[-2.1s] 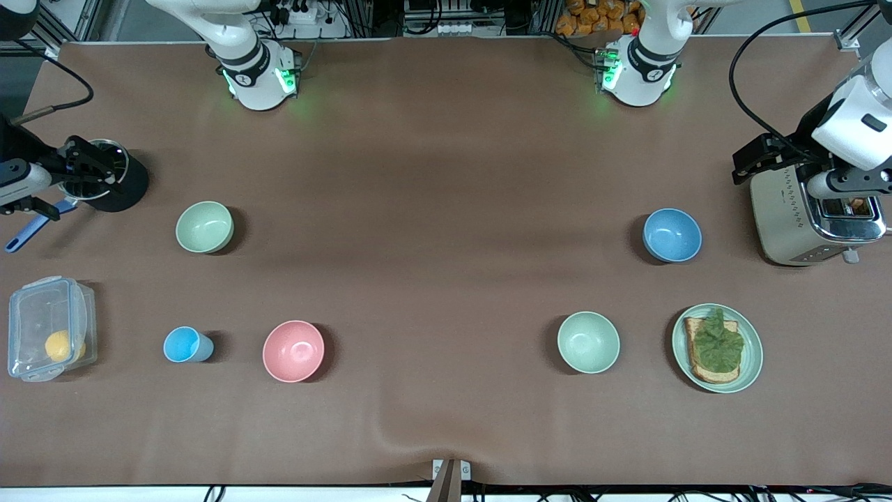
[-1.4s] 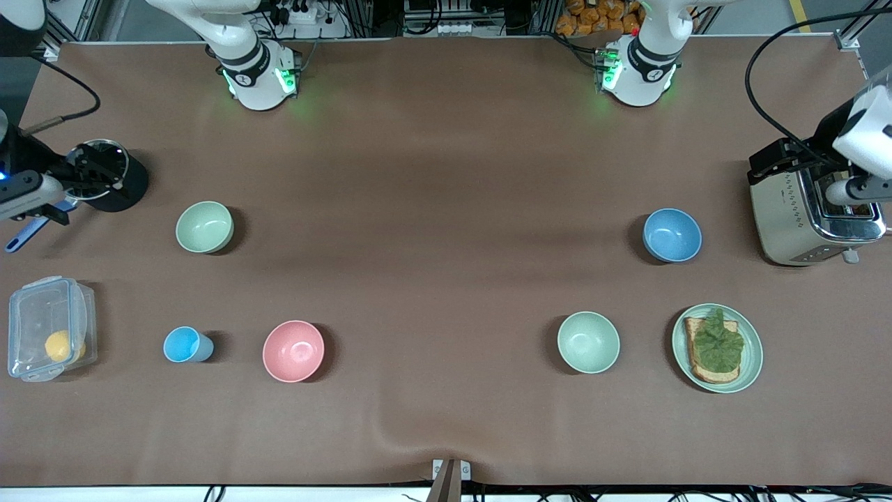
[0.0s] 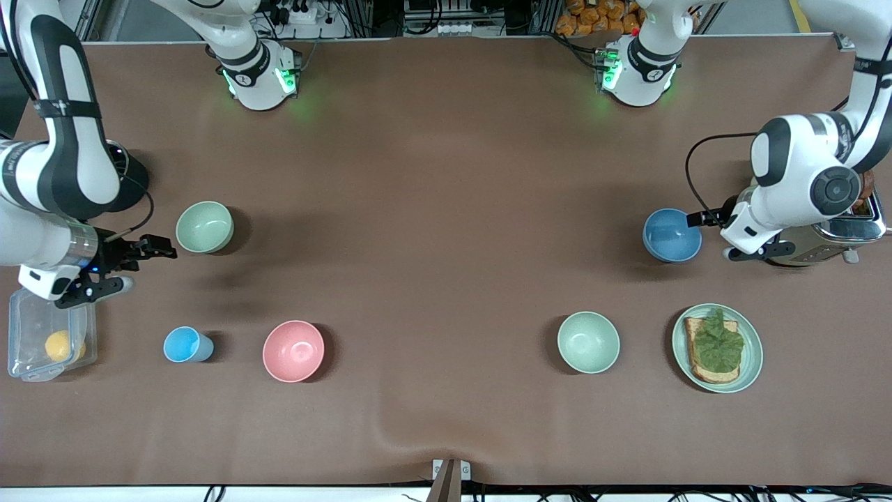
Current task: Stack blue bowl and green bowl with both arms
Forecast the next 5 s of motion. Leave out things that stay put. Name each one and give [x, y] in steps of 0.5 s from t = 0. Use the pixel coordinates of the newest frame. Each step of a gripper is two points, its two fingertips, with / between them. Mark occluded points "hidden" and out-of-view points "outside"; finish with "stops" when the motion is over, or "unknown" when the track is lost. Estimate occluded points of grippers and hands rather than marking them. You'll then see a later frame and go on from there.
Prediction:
green bowl: [205, 227] [205, 227] [205, 227] [206, 228] [212, 232] [232, 232] [305, 227] [377, 221] [410, 217] [435, 215] [438, 215]
blue bowl: [672, 236] [672, 236] [674, 236] [676, 236] [678, 238] [682, 242] [688, 250] [670, 256] [639, 257] [614, 257] [606, 255]
robot's left gripper: [692, 223]/[728, 218] [687, 233]/[718, 228] [689, 234]/[710, 231] [699, 233]/[701, 233] [700, 234]/[702, 234] [706, 237]/[708, 237] [718, 248]/[720, 247] [700, 254]/[702, 254] [667, 262]/[669, 262] [638, 258]/[640, 258] [635, 258]/[637, 258]
robot's right gripper: [139, 266]/[174, 254] [158, 262]/[190, 252] [157, 256]/[187, 244] [176, 247]/[190, 242] [183, 244]/[184, 244] [206, 237]/[207, 236] [275, 223]/[276, 224] [364, 210]/[366, 211] [405, 208]/[406, 209] [413, 207]/[414, 207] [413, 205]/[418, 208]

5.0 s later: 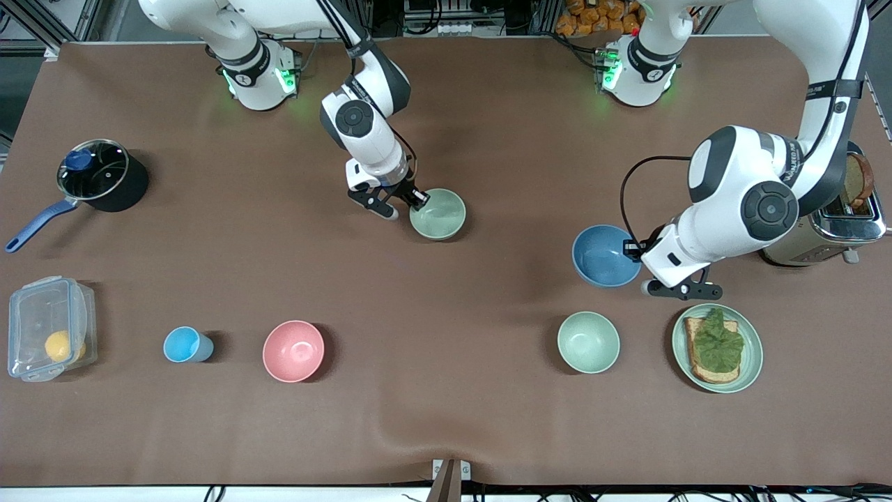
blue bowl: [606, 255] [592, 252] [570, 246] [528, 233] [487, 221] [455, 214] [441, 207] [435, 205] stops
robot's left gripper: [635, 258]/[637, 258] [621, 255]/[623, 256] [607, 252]/[609, 252] [582, 243]/[584, 243] [521, 223]/[523, 224] [484, 217]/[486, 217] [465, 205]/[467, 205] [460, 205]/[462, 205] [458, 211]/[460, 211] [456, 212]/[465, 213] [441, 217]/[475, 220]
robot's right gripper: [413, 205]/[418, 208] [404, 200]/[428, 214] [399, 195]/[419, 221] [379, 208]/[390, 240] [391, 210]/[396, 243] [400, 211]/[404, 245] stops

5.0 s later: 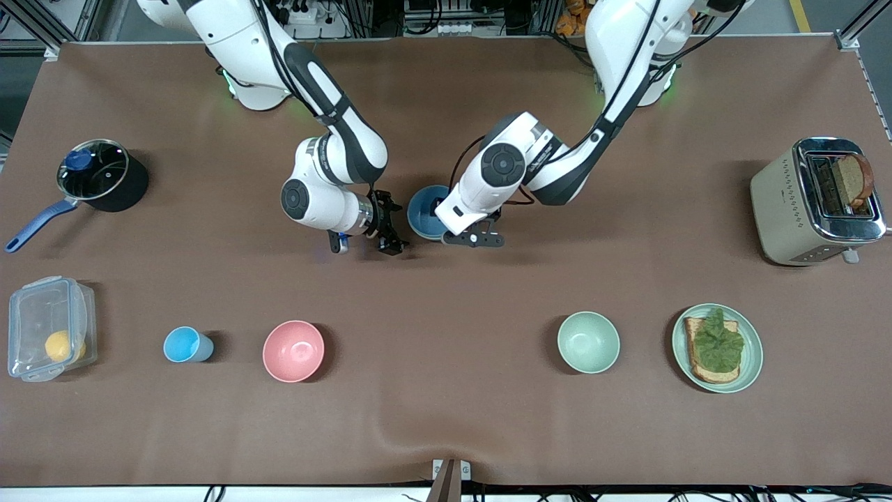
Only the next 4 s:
robot's left gripper: [441, 217]/[475, 220] [483, 226]/[525, 224] [609, 208]/[662, 200] [653, 209]/[707, 197] [675, 207]/[728, 192] [710, 209]/[765, 200] [727, 207]/[781, 199] [738, 195]/[794, 186] [740, 178]/[798, 170]
robot's right gripper: [399, 210]/[406, 243] [367, 211]/[378, 244] [308, 212]/[325, 244] [228, 216]/[256, 244] [120, 235]/[158, 250] [103, 221]/[153, 221] [95, 211]/[148, 209] [79, 214]/[132, 212] [67, 215]/[121, 212]

